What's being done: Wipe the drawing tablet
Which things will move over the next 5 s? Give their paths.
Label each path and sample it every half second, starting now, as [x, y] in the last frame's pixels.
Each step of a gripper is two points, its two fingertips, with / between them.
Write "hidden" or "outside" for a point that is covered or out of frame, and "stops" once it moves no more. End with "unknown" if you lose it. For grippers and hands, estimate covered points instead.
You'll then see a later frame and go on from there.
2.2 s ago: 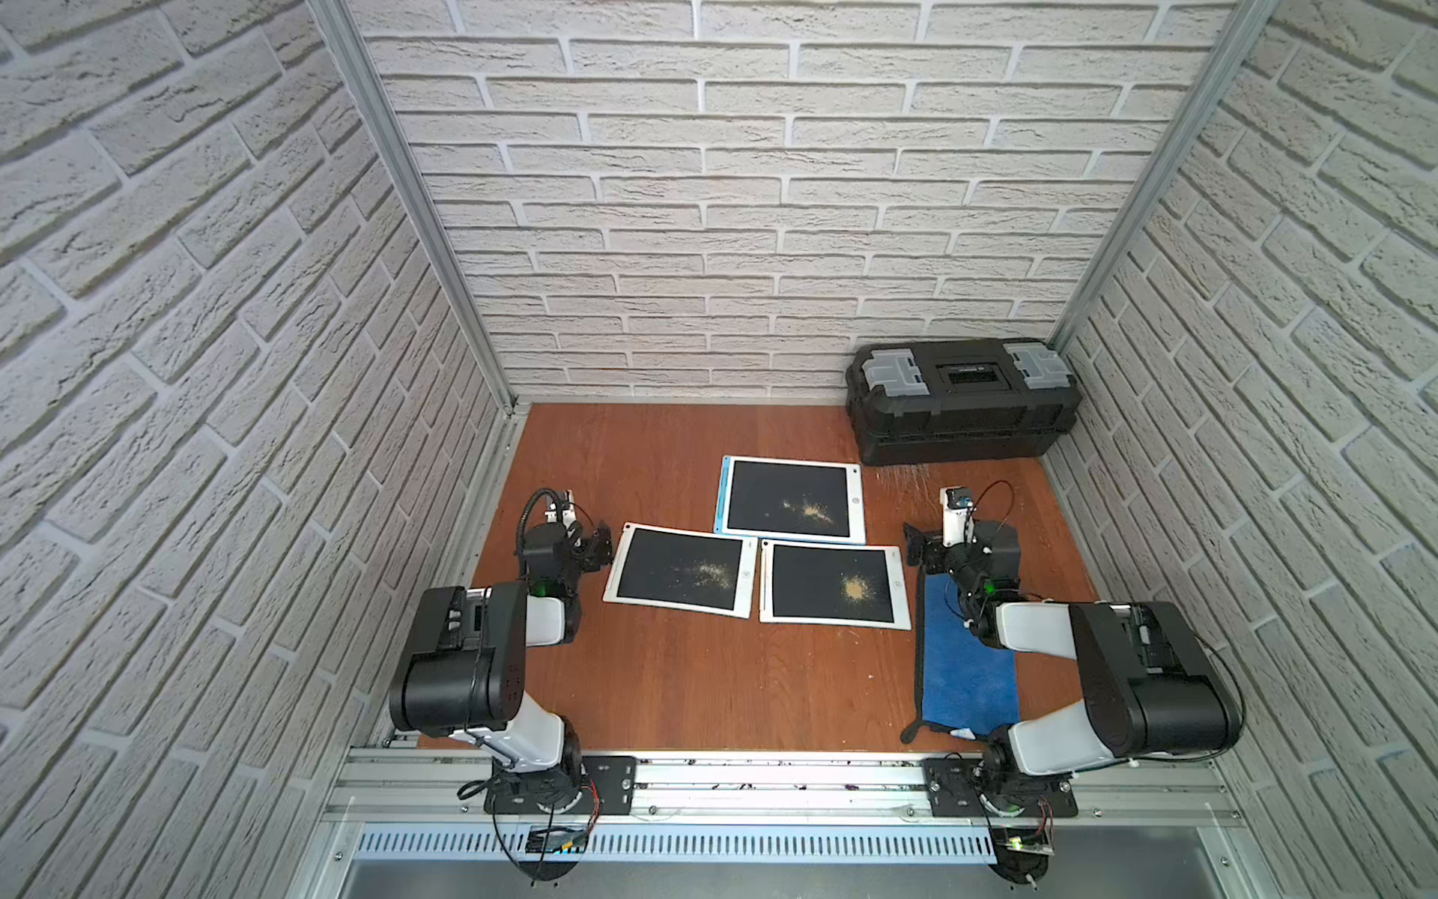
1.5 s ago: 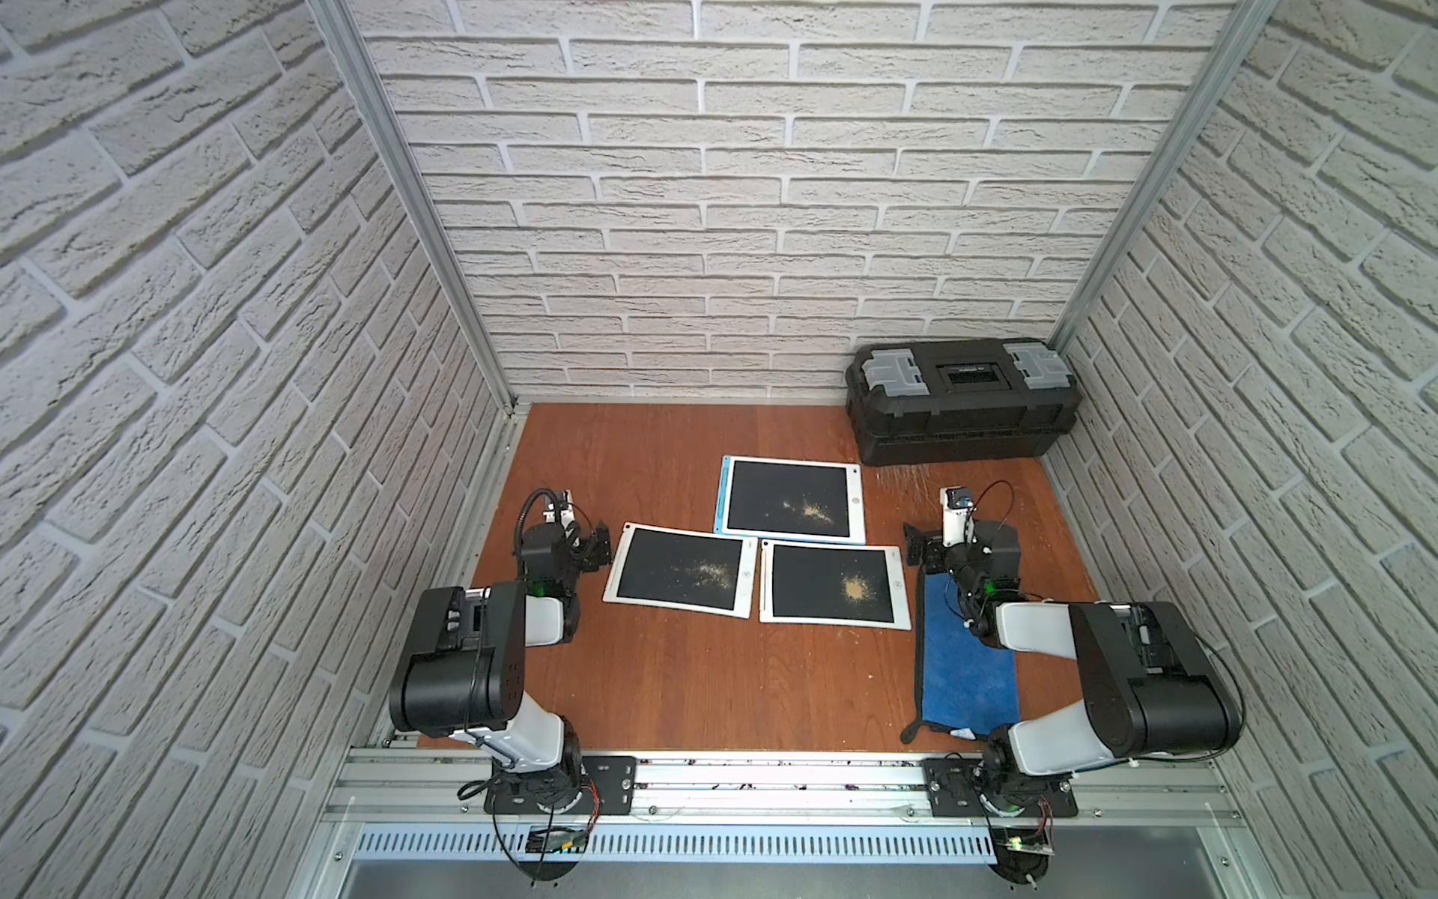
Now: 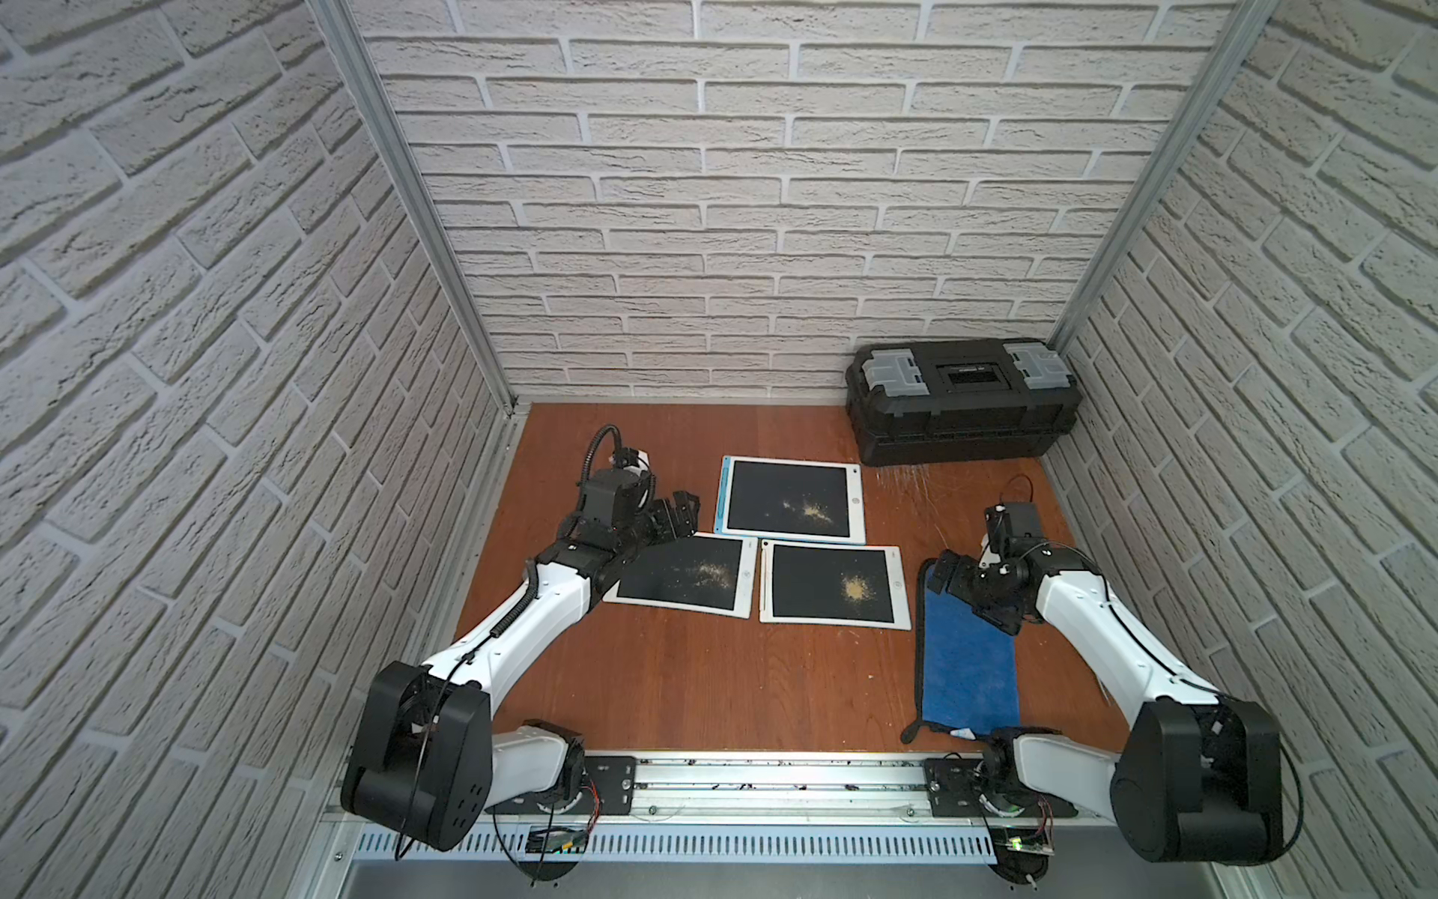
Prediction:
blue cloth: [966, 647] [966, 647] [968, 623] [968, 623] [968, 623] [966, 612] [960, 585] [955, 571] [955, 571] [955, 570] [961, 559]
robot's right gripper: [931, 582]/[982, 612] [935, 571]/[982, 603] [927, 512]/[968, 542] [930, 539]/[977, 569] [949, 596]/[999, 631] [943, 581]/[991, 611] [933, 534]/[977, 560] [940, 542]/[987, 569] [940, 603]/[994, 630] [931, 624]/[976, 658] [964, 621]/[988, 645]

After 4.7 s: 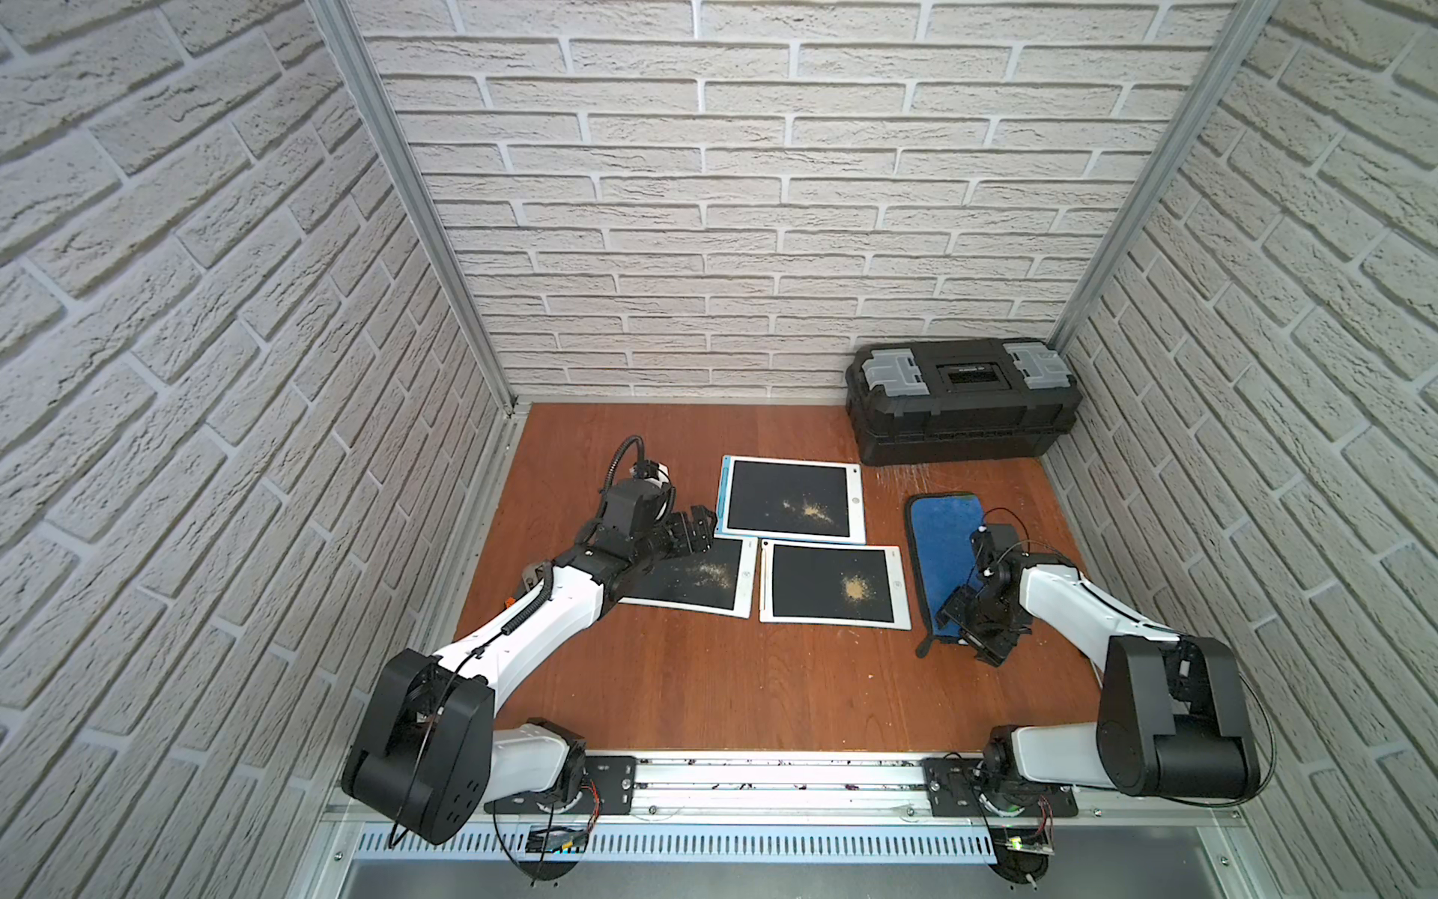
blue cloth: [955, 569] [965, 553] [967, 544] [968, 544] [974, 546] [982, 550] [992, 555] stops
robot's left gripper: [667, 527]/[715, 518] [667, 519]/[715, 510] [677, 499]/[725, 489] [672, 501]/[721, 490] [665, 501]/[715, 492] [663, 498]/[714, 488] [670, 494]/[720, 484] [671, 506]/[719, 495] stops
robot's right gripper: [943, 627]/[976, 655] [977, 615]/[993, 631] [983, 594]/[1019, 633] [989, 593]/[1021, 632] [1006, 605]/[1013, 614] [1026, 595]/[1027, 596] [1063, 590]/[1064, 591] [1027, 569]/[1029, 570] [986, 533]/[988, 534] [971, 537]/[978, 540] [953, 529]/[995, 544]

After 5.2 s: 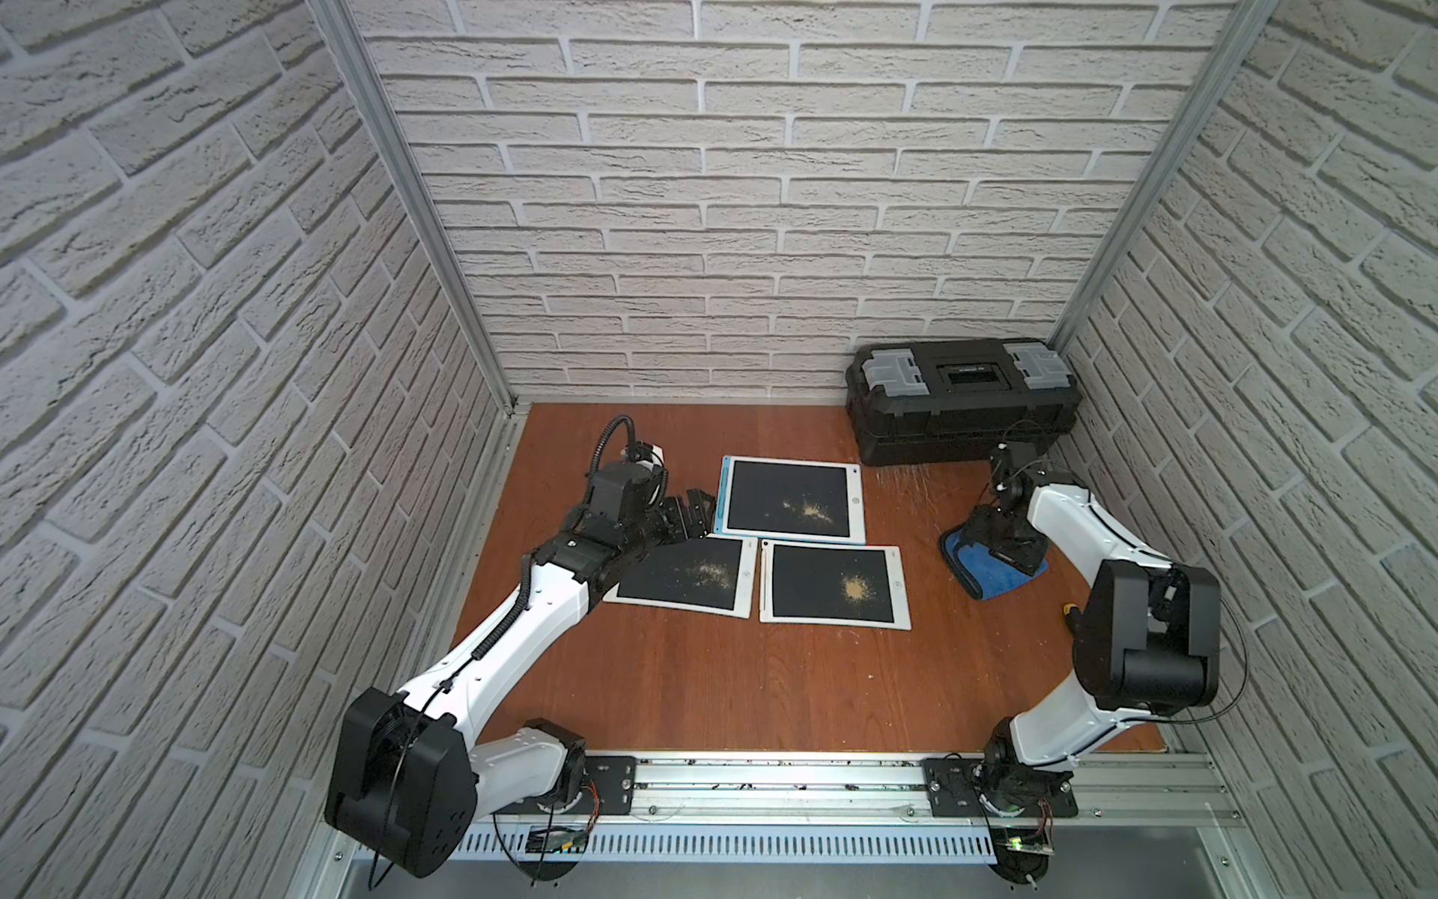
blue cloth: [993, 555] [993, 555] [992, 554] [990, 553] [990, 554] [989, 555] [987, 555] [979, 554] [974, 554] [962, 533] [962, 537]
robot's right gripper: [974, 543]/[1016, 564] [974, 548]/[1011, 574] [977, 544]/[1011, 573] [980, 531]/[1011, 560] [975, 532]/[1007, 560] [965, 540]/[999, 563] [966, 542]/[990, 557] [975, 547]/[978, 549] [976, 559]/[978, 561] [967, 528]/[970, 529] [966, 531]/[969, 532]

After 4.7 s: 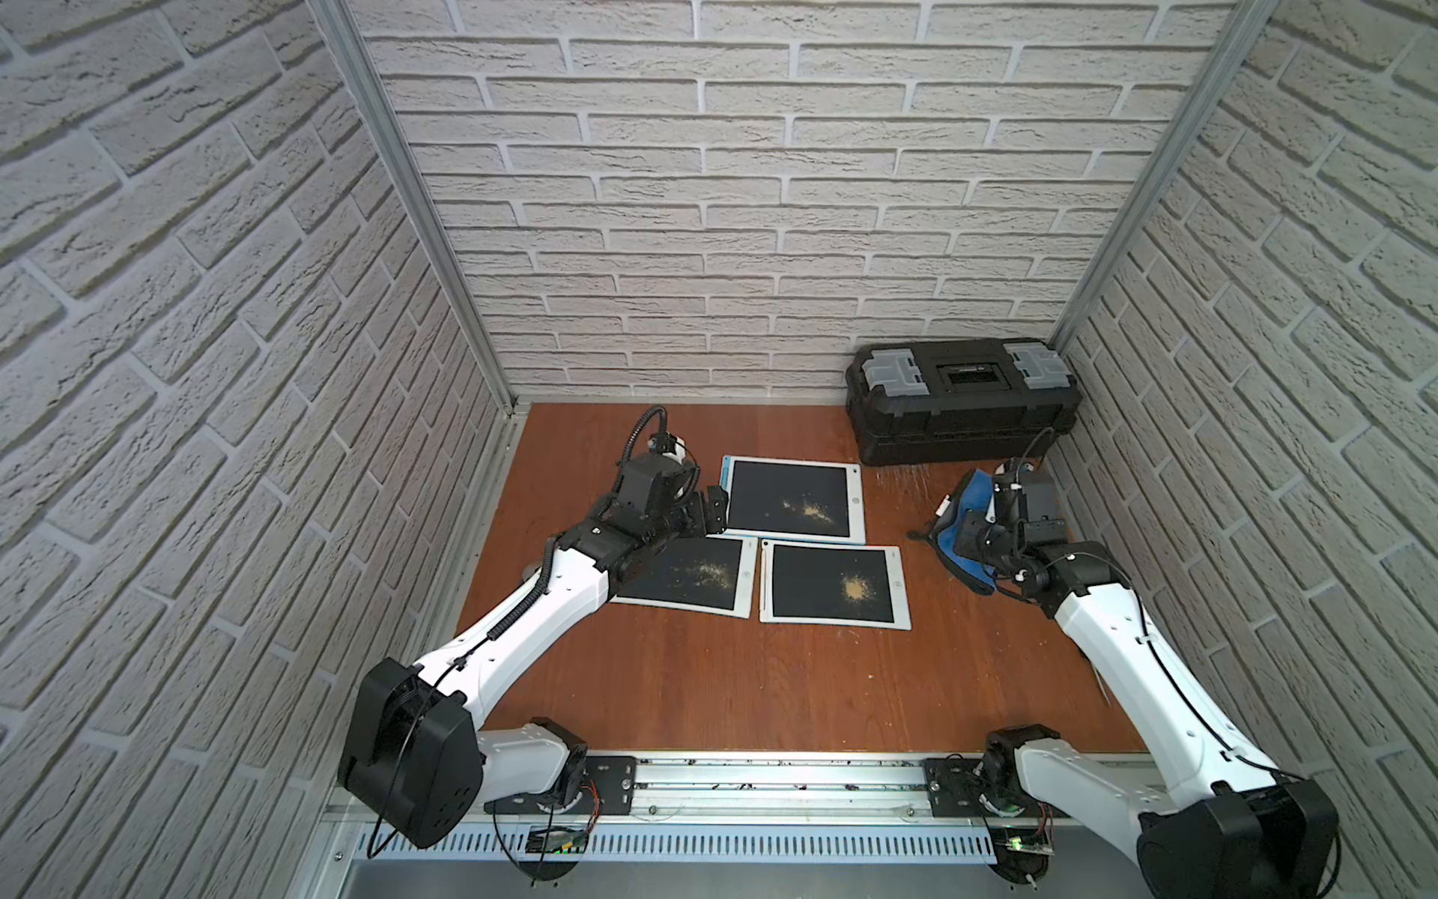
blue cloth: [968, 533] [957, 539] [939, 544] [932, 555] [947, 557] [953, 560] [951, 558] [930, 544] [910, 548] [904, 563] [899, 571]
robot's left gripper: [673, 500]/[726, 497] [670, 491]/[724, 485] [650, 497]/[702, 486] [683, 507]/[732, 500] [744, 531]/[792, 530] [759, 543]/[805, 541] [760, 551]/[806, 549] [760, 550]/[806, 549] [760, 550]/[806, 549] [759, 552]/[805, 551] [755, 569]/[802, 569]
robot's right gripper: [972, 528]/[975, 529] [957, 537]/[961, 538] [940, 540]/[943, 541] [935, 553]/[938, 553] [949, 555]/[952, 556] [960, 558]/[963, 560] [956, 556]/[959, 558] [947, 535]/[949, 537] [903, 536]/[906, 537] [901, 551]/[904, 551] [893, 554]/[896, 555]

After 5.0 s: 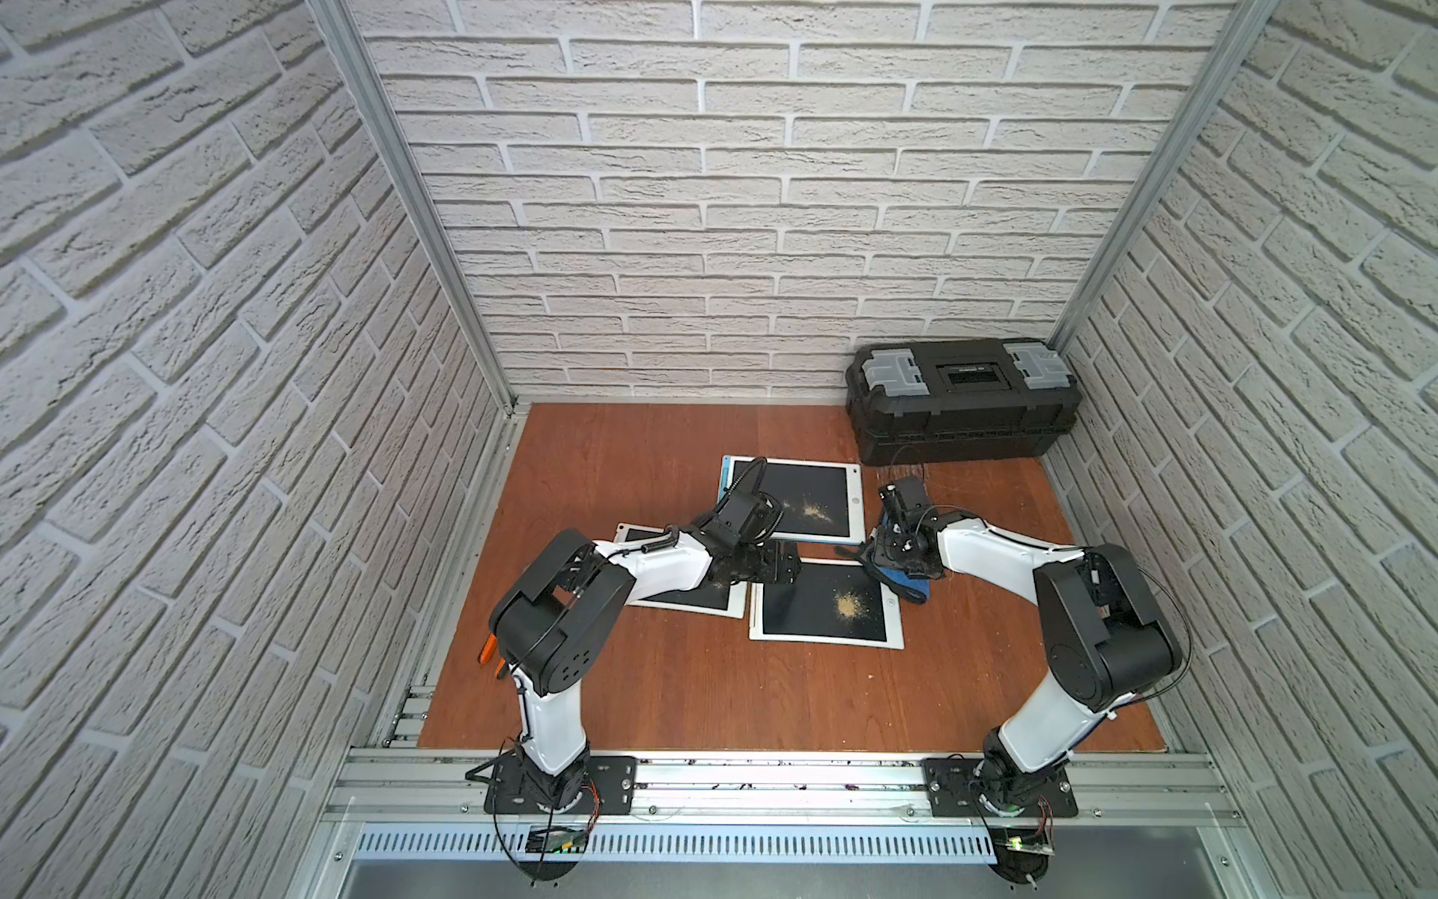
blue cloth: [899, 571] [892, 584] [861, 591] [831, 597] [805, 606] [795, 624] [800, 624] [809, 620] [818, 616] [827, 618] [832, 618]
white-framed drawing tablet: [825, 600] [822, 618] [821, 623] stops
robot's left gripper: [755, 569]/[802, 569] [748, 590]/[796, 592] [742, 599]/[791, 603] [720, 599]/[764, 607] [712, 624]/[758, 636] [709, 621]/[755, 638] [705, 618]/[752, 632] [715, 627]/[762, 642] stops
robot's right gripper: [893, 554]/[896, 555] [883, 563]/[887, 563] [882, 573]/[885, 574] [885, 557]/[888, 557] [790, 613]/[792, 613] [776, 625]/[778, 625] [775, 618]/[776, 618] [788, 622]/[790, 622] [806, 612]/[809, 612] [823, 617]/[826, 617] [838, 615]/[841, 614]

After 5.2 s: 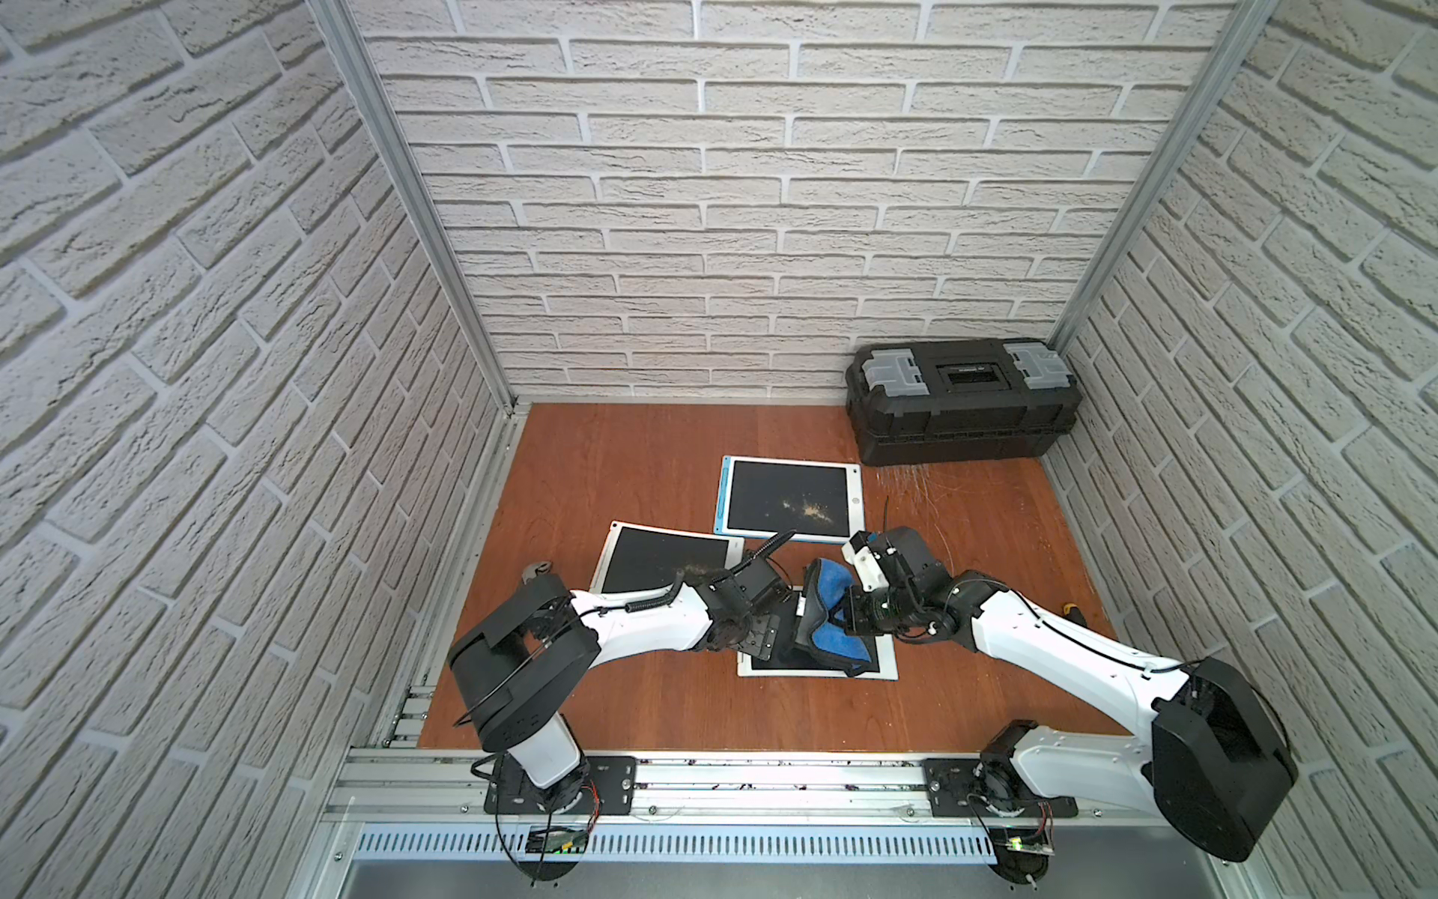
blue cloth: [834, 618] [820, 627] [831, 627] [870, 628] [914, 631] [945, 630] [912, 613] [920, 619] [941, 614] [935, 623] [892, 629]
robot's right gripper: [829, 617]/[832, 617] [810, 628]/[812, 628] [827, 625]/[829, 626] [865, 621]/[868, 622] [913, 630]/[916, 631] [965, 610]/[968, 612] [880, 614]/[883, 615] [902, 617]/[905, 619] [946, 610]/[949, 611] [925, 588]/[929, 587] [876, 598]/[880, 597]

